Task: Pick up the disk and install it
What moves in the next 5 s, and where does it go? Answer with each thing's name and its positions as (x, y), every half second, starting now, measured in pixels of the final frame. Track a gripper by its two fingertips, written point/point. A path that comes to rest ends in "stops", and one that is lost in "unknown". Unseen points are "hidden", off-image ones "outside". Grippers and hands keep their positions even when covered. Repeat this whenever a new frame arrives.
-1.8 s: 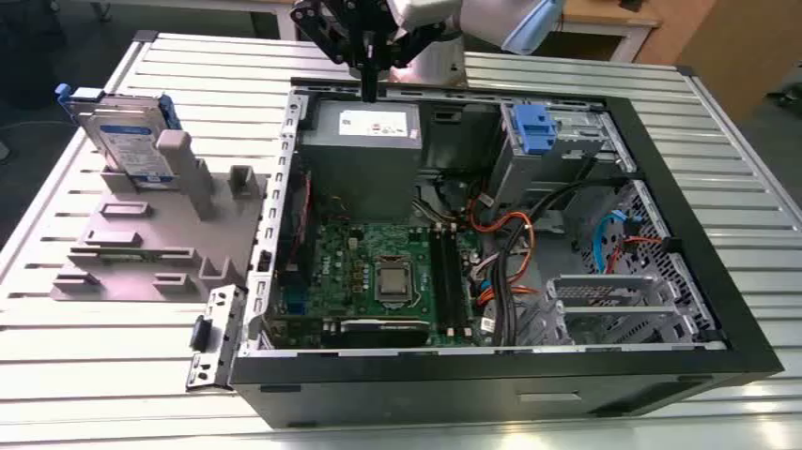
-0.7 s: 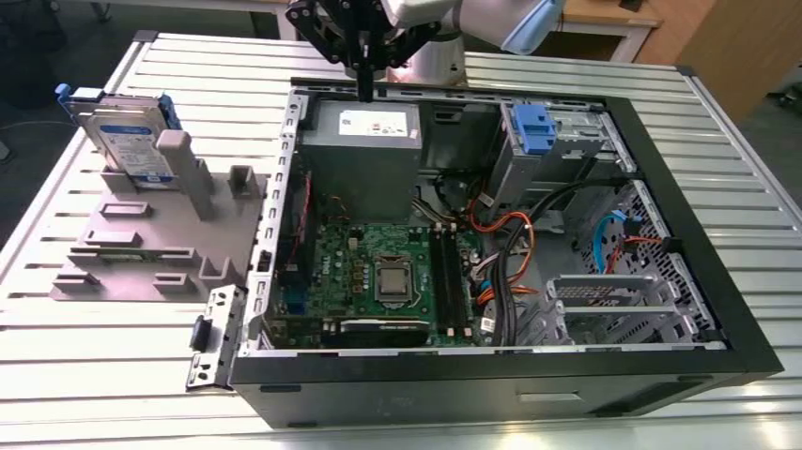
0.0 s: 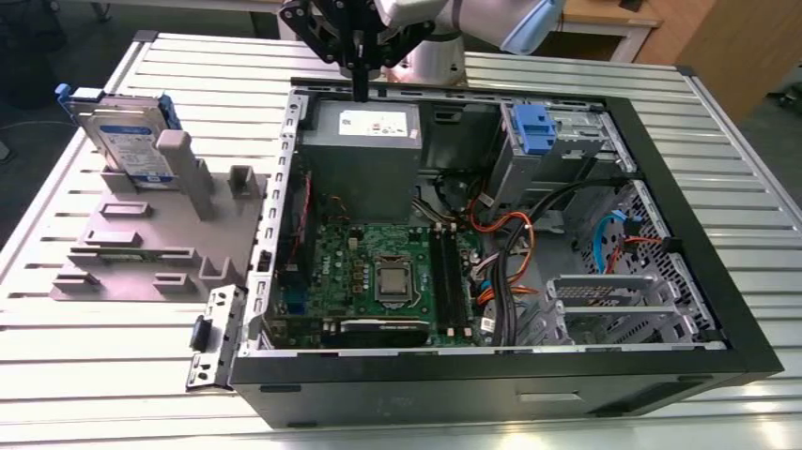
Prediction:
gripper: (362, 97)/(362, 97) (360, 97)/(359, 97) (358, 97)/(358, 97) (357, 97)/(356, 97) (353, 97)/(352, 97) (350, 97)/(349, 97) (349, 97)/(348, 97) (345, 97)/(344, 97) stops

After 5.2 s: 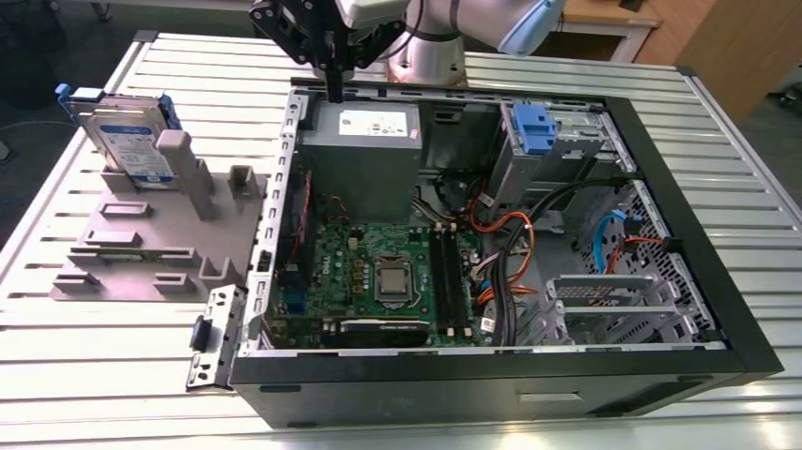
gripper: (338, 98)/(338, 98) (332, 99)/(331, 99) (330, 99)/(330, 99) (329, 99)/(328, 99) (327, 99)/(326, 99) (323, 99)/(323, 99) stops

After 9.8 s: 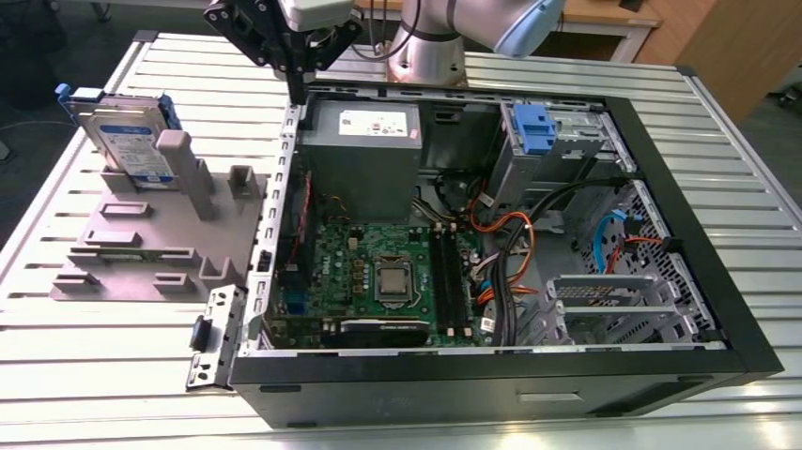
gripper: (302, 99)/(302, 99) (301, 99)/(300, 99) (300, 99)/(299, 99) (297, 99)/(297, 99) (292, 99)/(292, 99) (282, 99)/(281, 99) stops

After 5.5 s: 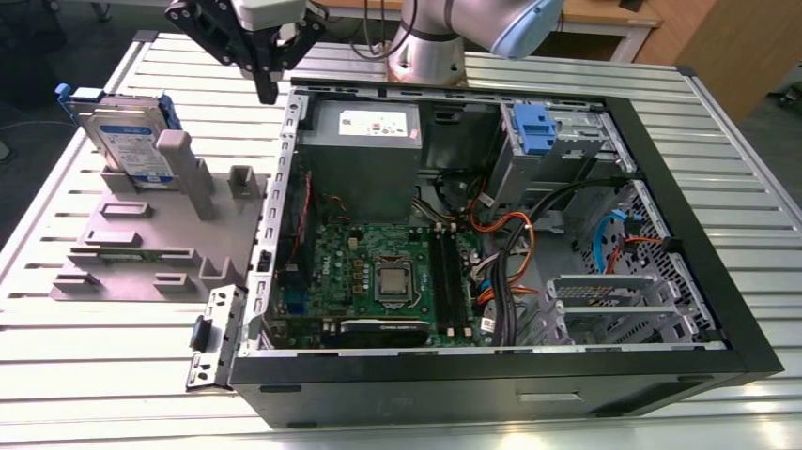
gripper: (272, 99)/(272, 98) (269, 98)/(269, 98) (268, 98)/(267, 98) (261, 99)/(261, 99) (260, 99)/(259, 99) (258, 99)/(258, 99) (258, 99)/(257, 99) (254, 99)/(253, 99) (249, 99)/(249, 99) (244, 99)/(243, 99) (239, 97)/(238, 97)

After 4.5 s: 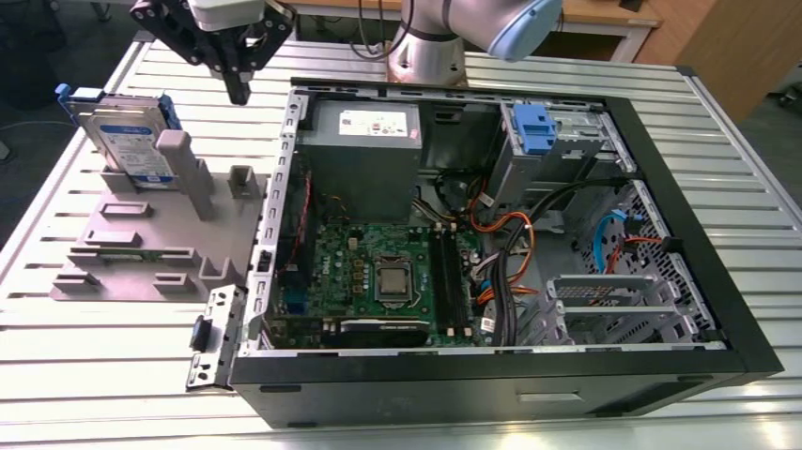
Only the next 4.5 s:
gripper: (244, 99)/(243, 99) (239, 97)/(238, 97) (226, 95)/(226, 95) (212, 94)/(211, 94) (202, 93)/(201, 93) (196, 91)/(196, 91) (193, 89)/(192, 89) stops

